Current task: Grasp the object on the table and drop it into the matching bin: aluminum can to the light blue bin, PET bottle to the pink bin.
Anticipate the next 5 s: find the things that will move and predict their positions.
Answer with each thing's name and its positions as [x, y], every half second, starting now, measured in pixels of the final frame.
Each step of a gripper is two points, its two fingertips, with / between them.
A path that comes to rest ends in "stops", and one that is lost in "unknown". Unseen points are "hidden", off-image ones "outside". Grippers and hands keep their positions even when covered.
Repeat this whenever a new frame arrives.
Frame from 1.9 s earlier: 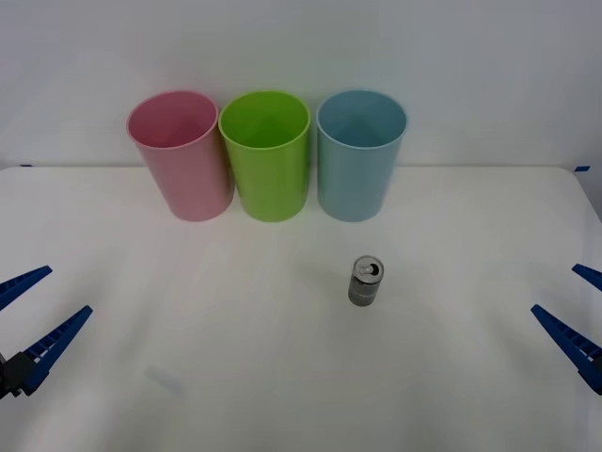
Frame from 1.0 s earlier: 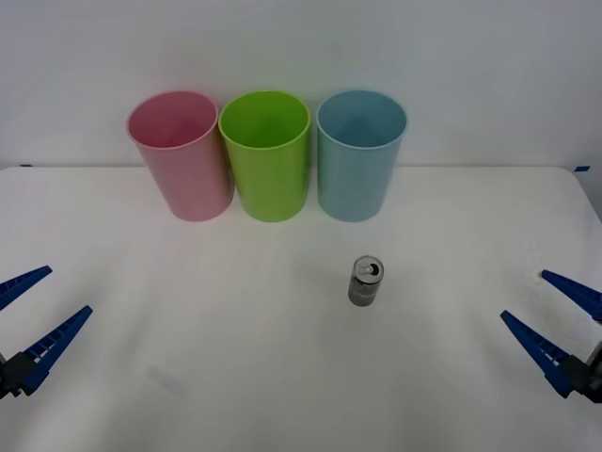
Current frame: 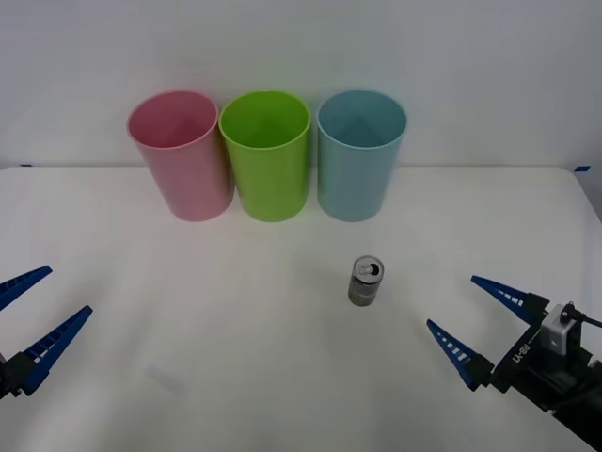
aluminum can: [366, 281] [366, 281] [366, 281] [366, 281] [366, 281] [365, 281] [362, 279] [363, 270] [384, 257] [410, 231] [431, 177]
robot's right gripper: [434, 319]/[476, 280] [403, 318]/[441, 280] [374, 310]/[411, 275] [349, 299]/[386, 266] [331, 291]/[369, 258] [331, 289]/[367, 258] [346, 275]/[354, 269] [346, 264]/[349, 262] [369, 248]/[371, 246] [390, 220]/[393, 218] [415, 165]/[419, 163]

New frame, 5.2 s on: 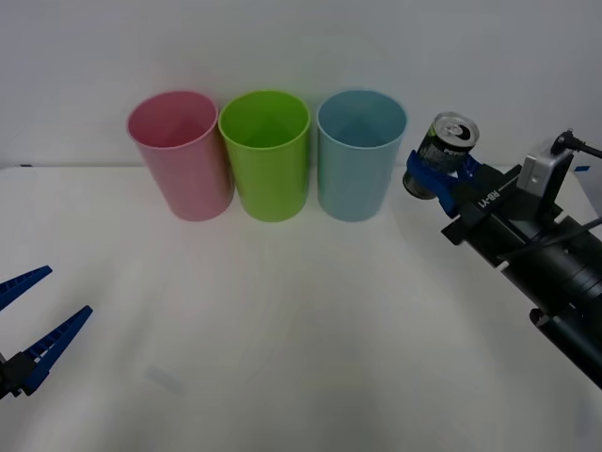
aluminum can: [440, 155] [418, 107] [385, 80] [373, 93] [361, 105] hidden hidden hidden hidden hidden hidden
robot's right gripper: [417, 143]/[421, 141] [397, 97]/[401, 95] [371, 72]/[375, 71] [356, 64]/[359, 63] [350, 66]/[363, 62] [334, 72]/[383, 59] [348, 85]/[397, 69] [378, 128]/[425, 104] [413, 194]/[460, 162] [455, 264]/[499, 221] [482, 315]/[523, 268]

